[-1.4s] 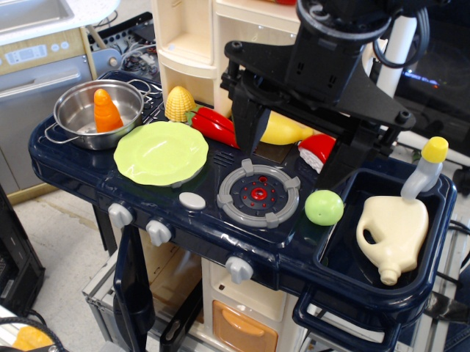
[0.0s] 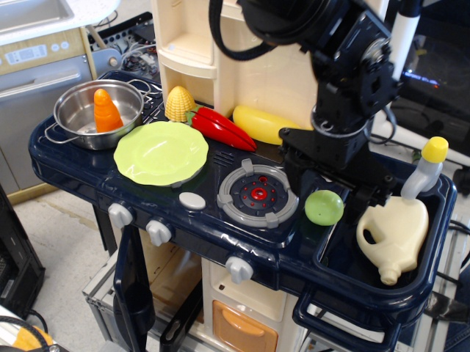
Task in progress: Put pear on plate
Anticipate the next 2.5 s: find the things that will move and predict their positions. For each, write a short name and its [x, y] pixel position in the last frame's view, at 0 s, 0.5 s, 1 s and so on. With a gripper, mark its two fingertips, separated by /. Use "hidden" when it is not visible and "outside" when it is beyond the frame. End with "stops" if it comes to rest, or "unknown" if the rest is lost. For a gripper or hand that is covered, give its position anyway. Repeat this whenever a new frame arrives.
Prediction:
green toy pear: [324, 208] [322, 207] [306, 188] [232, 149] [162, 138] [179, 153]
black robot gripper: [295, 191]/[349, 221] [297, 202]/[342, 227] [283, 188]/[323, 210] [211, 148]/[247, 172] [145, 136]/[175, 158] [157, 144]/[190, 172]

